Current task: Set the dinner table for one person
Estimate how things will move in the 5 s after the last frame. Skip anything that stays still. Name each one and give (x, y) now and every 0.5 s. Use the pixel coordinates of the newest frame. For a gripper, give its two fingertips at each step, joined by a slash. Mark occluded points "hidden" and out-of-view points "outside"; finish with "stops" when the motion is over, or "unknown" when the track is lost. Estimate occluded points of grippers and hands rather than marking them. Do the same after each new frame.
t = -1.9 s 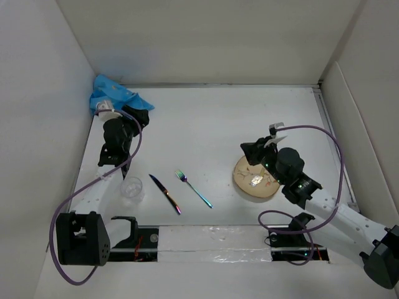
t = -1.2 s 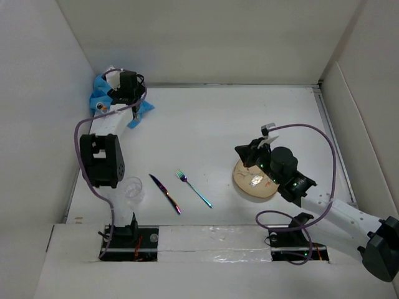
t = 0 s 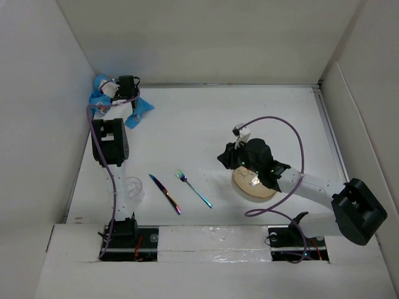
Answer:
blue patterned placemat: (118, 102) (118, 102) (131, 95) (137, 105) (140, 108) (137, 111) (139, 111) (181, 99) (201, 89) (202, 85) (204, 116)
robot's left gripper: (129, 101)/(132, 92) (128, 95)/(129, 93) (134, 55)/(135, 54) (116, 48)/(117, 46) (121, 56)/(122, 54) (116, 51)/(117, 50) (115, 51)/(116, 50) (115, 49)/(117, 47) (138, 55)/(139, 53) (138, 85)/(139, 84) (146, 140)/(147, 138)
robot's right gripper: (217, 157)/(220, 155) (216, 157)/(219, 155) (218, 153)/(218, 153) (203, 146)/(213, 141) (183, 138)/(195, 131) (180, 141)/(191, 136) (188, 138)/(188, 138) (260, 73)/(260, 73) (263, 65)/(263, 65) (266, 96)/(266, 96) (265, 131)/(267, 131)

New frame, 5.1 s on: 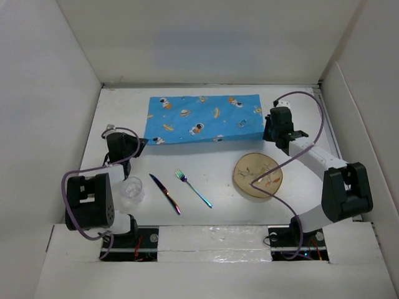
blue patterned placemat: (204, 120) (202, 128) (202, 128) (202, 128) (202, 128) (205, 126) (205, 126) (205, 126) (205, 126) (205, 127) (206, 132)
robot's left gripper: (145, 140)/(146, 139) (141, 149)/(144, 145) (140, 141)/(145, 136) (158, 144)/(168, 139) (158, 145)/(169, 141) (157, 151)/(167, 147) (151, 153)/(162, 148) (184, 140)/(195, 137) (190, 141)/(197, 140) (182, 151)/(185, 150) (180, 155)/(184, 155)
robot's right gripper: (266, 133)/(269, 133) (268, 139)/(275, 141) (262, 146)/(270, 148) (260, 148)/(269, 151) (259, 149)/(259, 149) (265, 142)/(267, 143) (271, 148)/(274, 150) (242, 142)/(244, 142) (227, 143)/(227, 143) (224, 146)/(224, 146) (221, 155)/(221, 155)

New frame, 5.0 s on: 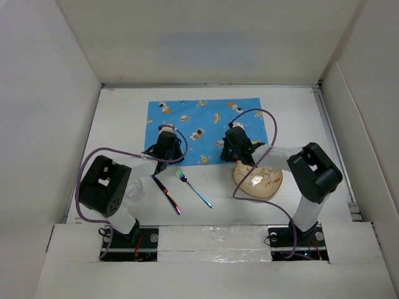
beige decorated plate: (257, 176) (257, 176) (257, 176) (257, 176) (256, 175) (253, 174) (227, 188) (218, 201) (213, 201) (219, 194) (207, 161)
robot's left gripper: (180, 156)/(183, 155) (175, 159)/(180, 158) (174, 142)/(184, 141) (173, 146)/(182, 147) (171, 148)/(180, 150) (170, 148)/(179, 149) (170, 148)/(179, 149) (172, 149)/(182, 149) (170, 149)/(180, 149) (165, 147)/(175, 146) (154, 148)/(165, 146)
robot's right gripper: (222, 157)/(222, 157) (237, 153)/(237, 153) (269, 167)/(270, 167) (269, 183)/(277, 191) (266, 189)/(272, 196) (265, 195)/(265, 195) (244, 206)/(245, 207) (235, 194)/(246, 198) (230, 190)/(231, 190) (240, 187)/(240, 187) (224, 154)/(224, 155)

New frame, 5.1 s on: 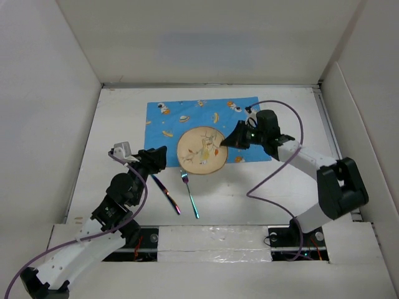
beige decorated plate: (202, 150) (202, 126) stops
iridescent fork: (190, 192) (190, 192) (190, 192) (190, 192) (190, 192) (189, 193) (188, 193) (187, 193) (176, 173) (165, 149) (170, 140)
robot's left gripper: (154, 148)/(165, 146) (155, 149)/(166, 147) (155, 149)/(166, 147) (155, 149)/(166, 147) (156, 148)/(158, 147) (141, 150)/(149, 147) stops
robot's right gripper: (221, 143)/(221, 144) (218, 123)/(218, 123) (220, 126)/(220, 126) (221, 119)/(226, 122) (203, 134)/(203, 134) (192, 191)/(197, 188) (188, 191)/(193, 188) (185, 191)/(189, 188) (182, 186)/(182, 186) (166, 132)/(166, 132) (170, 136)/(170, 136)

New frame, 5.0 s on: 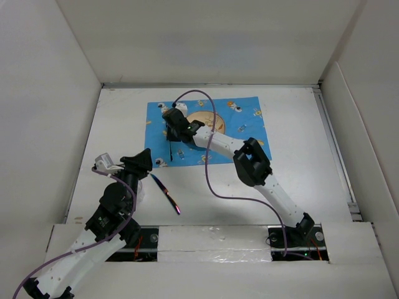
iridescent knife: (165, 194) (165, 194) (165, 194) (166, 194) (168, 193) (170, 193) hidden hidden hidden (201, 178) (224, 146)
robot's left gripper: (140, 153)/(148, 148) (141, 153)/(150, 148) (142, 152)/(146, 150) (138, 152)/(142, 150) stops
robot's right gripper: (170, 136)/(170, 136) (170, 136)/(173, 136) (174, 139)/(174, 139) (167, 198)/(174, 192) (166, 197)/(171, 192) (175, 191)/(176, 190) (181, 191)/(185, 189) (181, 192)/(183, 191) (187, 194)/(189, 193) (201, 180)/(203, 179) (233, 140)/(234, 140)

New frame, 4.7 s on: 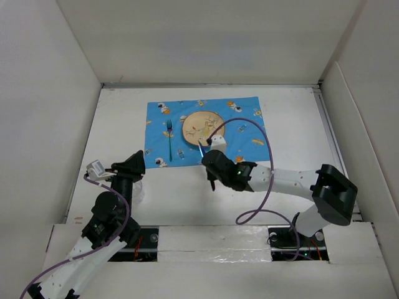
iridescent knife: (207, 166) (235, 133) (233, 131) (234, 133) stops
clear plastic cup: (132, 189) (132, 189) (132, 189) (132, 189) (132, 189) (132, 189) (133, 188) (176, 125) (233, 102) (250, 103) (250, 103)
robot's left gripper: (135, 153)/(140, 150) (135, 153)/(140, 150) (135, 153)/(140, 150) (135, 154)/(142, 150) (140, 145)/(149, 140) (72, 139)/(74, 139) (70, 149)/(73, 148) (87, 145)/(95, 143) (152, 151)/(171, 151) (144, 154)/(163, 152) (141, 155)/(161, 152)
robot's right gripper: (208, 168)/(209, 167) (236, 134)/(237, 134) (234, 134)/(235, 134) (233, 136)/(238, 136) (200, 122)/(200, 122) (138, 178)/(147, 171) (136, 181)/(140, 178) (157, 148)/(158, 147) (259, 92)/(260, 92) (258, 98)/(258, 98) (252, 98)/(261, 100)

